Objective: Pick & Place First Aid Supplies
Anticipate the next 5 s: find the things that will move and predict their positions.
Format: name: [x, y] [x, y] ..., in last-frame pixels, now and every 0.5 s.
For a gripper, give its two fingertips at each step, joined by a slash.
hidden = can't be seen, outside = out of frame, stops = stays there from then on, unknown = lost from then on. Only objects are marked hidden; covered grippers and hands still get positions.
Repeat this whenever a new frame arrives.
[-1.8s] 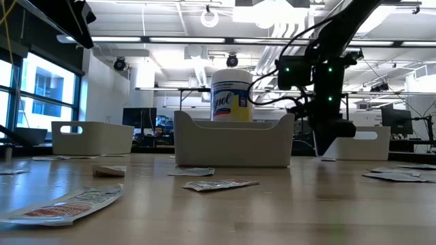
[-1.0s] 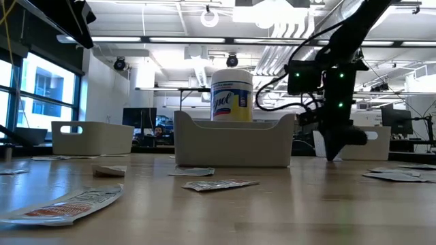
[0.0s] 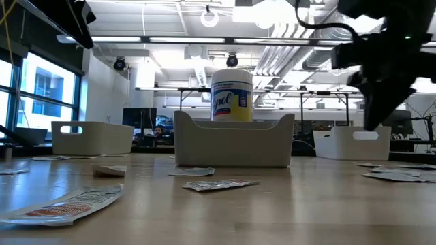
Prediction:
small white packet: [369, 165] [369, 165] [369, 165] [366, 164] [363, 164] [363, 165] [360, 164] [351, 149] [344, 127] hidden hidden
robot's right gripper: [369, 130]/[369, 130] [394, 161]/[388, 157] [387, 166]/[383, 164] [384, 168]/[380, 166] [370, 158]/[367, 156] [349, 158]/[347, 156] [351, 164]/[349, 163] [351, 167]/[351, 167] [338, 100]/[339, 100] [363, 122]/[363, 121] [337, 107]/[344, 105]

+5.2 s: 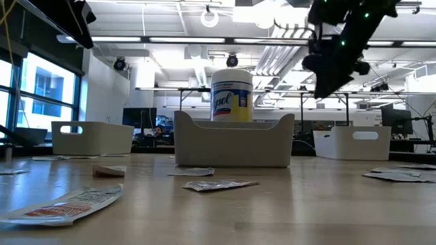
white packet with dark label: [396, 177] [396, 177] [396, 177] [394, 177] [390, 178] [392, 177] [355, 107] [290, 22] [256, 14] [224, 8] [215, 2]
robot's left gripper: [91, 46]/[80, 36] [91, 46]/[80, 36] [91, 46]/[80, 36] [91, 46]/[80, 36] [91, 46]/[80, 36] [91, 46]/[80, 36] [91, 46]/[80, 36] [91, 46]/[80, 36] [25, 29]/outside outside [125, 10]/outside
robot's right gripper: [316, 98]/[322, 98] [367, 113]/[364, 115] outside [404, 171]/[384, 167] [382, 185]/[368, 179] [379, 193]/[378, 193] [347, 107]/[346, 107] [276, 1]/[276, 1] outside outside outside

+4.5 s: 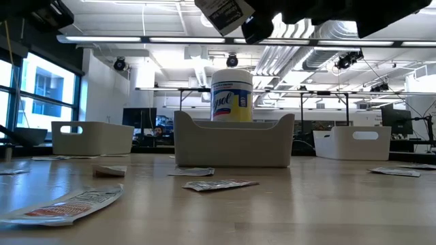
white packet with dark label: [224, 8] [215, 2] [212, 0] [212, 0] [210, 1] [190, 13] [138, 73] [107, 107] hidden hidden hidden
robot's left gripper: outside [125, 10]/outside [185, 27]/[175, 33] outside outside outside [142, 70]/[142, 70] [106, 103]/[106, 103] [106, 127]/[106, 127] [103, 135]/[105, 136] [109, 113]/[115, 116]

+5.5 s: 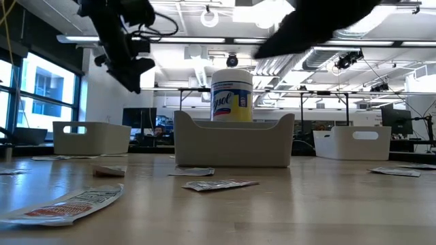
square white packet: [394, 172] [394, 172] [395, 172] [393, 171] [371, 147] [317, 88] [273, 57] [258, 56] [249, 56] [211, 58] [132, 73]
robot's left gripper: [133, 90]/[138, 92] [144, 76]/[150, 78] [147, 80]/[153, 81] [146, 86]/[153, 87] [169, 63]/[175, 61] [195, 58]/[198, 49] [231, 64]/[239, 57] [248, 67]/[262, 60] [253, 66]/[254, 65] [216, 67]/[216, 67] [130, 78]/[130, 78]
robot's right gripper: [261, 49]/[256, 55] [398, 141]/[387, 139] [380, 164]/[376, 162] [380, 173]/[375, 171] [371, 167]/[370, 166] [312, 72]/[312, 72] [273, 46]/[273, 46] [264, 44]/[264, 44] [262, 45]/[262, 45] [262, 24]/[267, 24] [267, 56]/[272, 56]

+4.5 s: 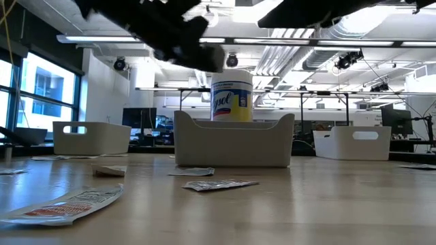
square white packet: [211, 58] [132, 73] [100, 111] hidden hidden hidden hidden hidden hidden hidden hidden
square white packet: [50, 158] [50, 158] [50, 158] [50, 158] [50, 158] [50, 158] [50, 158] [50, 158] [50, 158] [54, 157] [90, 121]
robot's left gripper: [216, 67]/[216, 67] [130, 78]/[130, 78] [96, 115]/[96, 115] [90, 136]/[90, 136] [81, 125]/[87, 129] [88, 98]/[95, 100] [53, 139]/[57, 143] [61, 148]/[66, 151] [51, 159]/[57, 161] [60, 157]/[61, 158] [106, 106]/[106, 106]
robot's right gripper: [262, 24]/[267, 24] [267, 56]/[272, 56] [261, 63]/[263, 66] [261, 63]/[264, 67] [259, 57]/[261, 63] [266, 42]/[266, 52] [277, 33]/[275, 44] [275, 34]/[274, 45] [276, 36]/[275, 47] [278, 42]/[276, 50] [272, 49]/[270, 55]

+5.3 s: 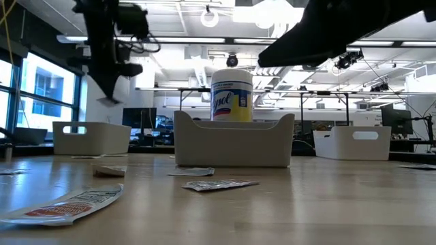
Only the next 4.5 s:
thin white packet: [85, 157] [85, 157] [85, 157] [85, 157] [85, 157] [85, 157] [85, 157] [86, 156] [92, 157] [97, 158]
robot's left gripper: [110, 96]/[111, 96] [95, 126]/[95, 126] [100, 128]/[104, 131] [122, 100]/[129, 103] [110, 107]/[117, 110] [91, 142]/[101, 144] [87, 155]/[96, 157] [90, 160]/[90, 160] [108, 140]/[108, 140] [108, 138]/[110, 138]
robot's right gripper: [262, 58]/[261, 62] [255, 77]/[255, 78] [247, 88]/[247, 88] [241, 98]/[242, 97] stops

